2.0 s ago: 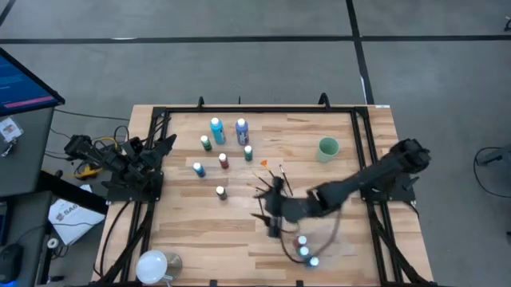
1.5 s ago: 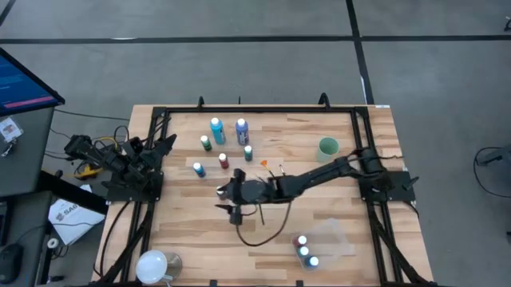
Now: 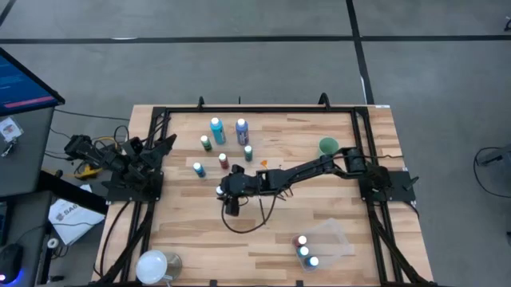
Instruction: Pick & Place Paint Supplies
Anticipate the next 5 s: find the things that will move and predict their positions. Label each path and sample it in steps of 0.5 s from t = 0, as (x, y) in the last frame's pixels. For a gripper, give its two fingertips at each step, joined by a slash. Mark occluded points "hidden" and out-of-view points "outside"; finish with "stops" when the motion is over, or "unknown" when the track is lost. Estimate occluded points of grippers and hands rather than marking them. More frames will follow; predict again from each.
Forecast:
dark brown paint bottle: (221, 193) (224, 191) (228, 189) (272, 207) (313, 229) (323, 244) (319, 254) stops
robot's right gripper: (218, 198)/(220, 186) (217, 193)/(219, 187) (219, 189)/(220, 183) (273, 202)/(274, 195) (313, 230)/(316, 223) (321, 246)/(325, 240) (317, 254)/(321, 248) stops

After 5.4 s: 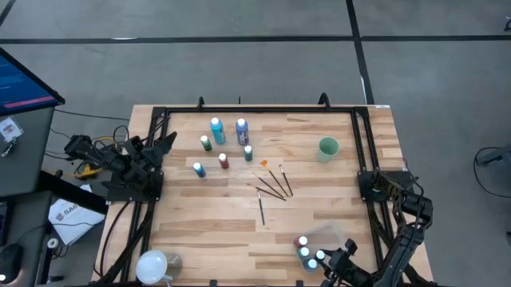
robot's right gripper: (316, 258)/(320, 251) (315, 261)/(320, 252) (314, 262)/(320, 252) (313, 264)/(320, 252) (313, 264)/(320, 252) (314, 264)/(321, 253) (315, 263)/(323, 252) (317, 260)/(325, 248) (315, 253)/(323, 240) (286, 214)/(293, 199) (241, 203)/(242, 186)

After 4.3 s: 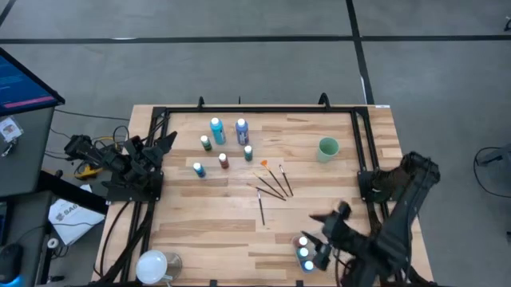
small blue paint bottle: (199, 170) (199, 170) (199, 170) (199, 170) (199, 169) (199, 169) (199, 170) (199, 170) (202, 173) (211, 180) (284, 205)
dark red paint bottle: (224, 161) (224, 161) (224, 161) hidden hidden hidden hidden hidden hidden (244, 171) (244, 171)
robot's right gripper: (301, 230)/(309, 215) (261, 206)/(264, 188) (213, 191)/(215, 175) (192, 178)/(197, 161) (190, 168)/(196, 153) (192, 168)/(198, 154) (194, 170)/(200, 158) (195, 168)/(200, 159) (196, 171)/(198, 168) (209, 179)/(210, 173) (291, 201)/(294, 194)

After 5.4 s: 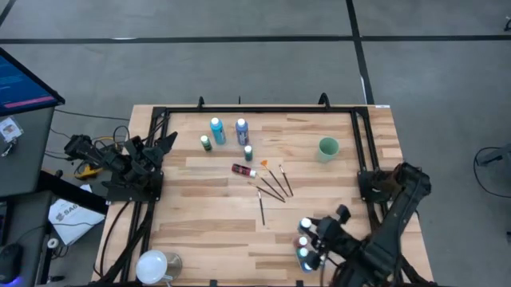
small blue paint bottle: (304, 226) (317, 234) (320, 242) (317, 246) (315, 248) stops
robot's right gripper: (302, 224)/(306, 219) (325, 235)/(329, 231) (318, 243)/(321, 238) (316, 245)/(318, 240) (314, 248)/(317, 243) (314, 250)/(316, 244) (313, 252)/(316, 245) (311, 253)/(316, 242) (306, 236)/(313, 222) (270, 202)/(275, 188) (247, 189)/(250, 177)

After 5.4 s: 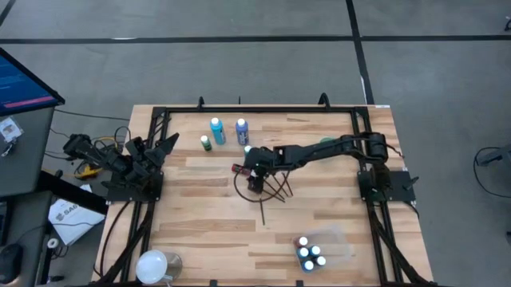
dark red paint bottle: (244, 171) (244, 171) (244, 171) (244, 173) (272, 191) (312, 218) (328, 240) (322, 241) (318, 240) (315, 237) (313, 234)
robot's right gripper: (247, 179)/(251, 169) (249, 177)/(253, 167) (250, 175)/(252, 169) (251, 177)/(252, 173) (276, 197)/(278, 194) (324, 227)/(329, 224) (333, 250)/(339, 247) (324, 249)/(330, 246) (319, 246)/(325, 243) (316, 242)/(322, 239) (313, 237)/(319, 235)

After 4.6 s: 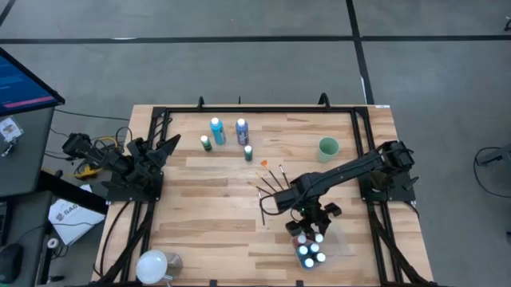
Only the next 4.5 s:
dark brown paint bottle: (318, 257) (317, 252) (316, 250) (315, 247) (315, 244) stops
small blue paint bottle: (313, 249) (311, 245) (311, 243) (309, 241) (307, 239) stops
dark red paint bottle: (315, 237) (313, 234) (312, 233) (310, 230) (306, 228) (302, 229) (299, 230) stops
clear plastic container: (320, 244) (318, 240) (317, 238) (315, 235) (313, 233) (311, 231) stops
red paint bottle: (299, 241) (297, 238) (296, 237) (294, 236) (292, 235) stops
blue paint bottle: (307, 262) (307, 258) (307, 257) (307, 255) (307, 252) stops
robot's left gripper: (176, 140)/(173, 143) (176, 140)/(173, 143) (176, 140)/(173, 143) (176, 140)/(173, 143) (176, 140)/(173, 143) (176, 140)/(173, 143) (181, 143)/(178, 146) (187, 147)/(186, 152) (189, 149)/(188, 153) (183, 155)/(178, 160)
robot's right gripper: (316, 241)/(322, 238) (313, 236)/(319, 234) (312, 235)/(318, 232) (309, 231)/(315, 229) (305, 227)/(311, 226) (302, 226)/(308, 225) (298, 230)/(304, 229) (293, 231)/(304, 228) (281, 226)/(291, 223) (250, 190)/(256, 186)

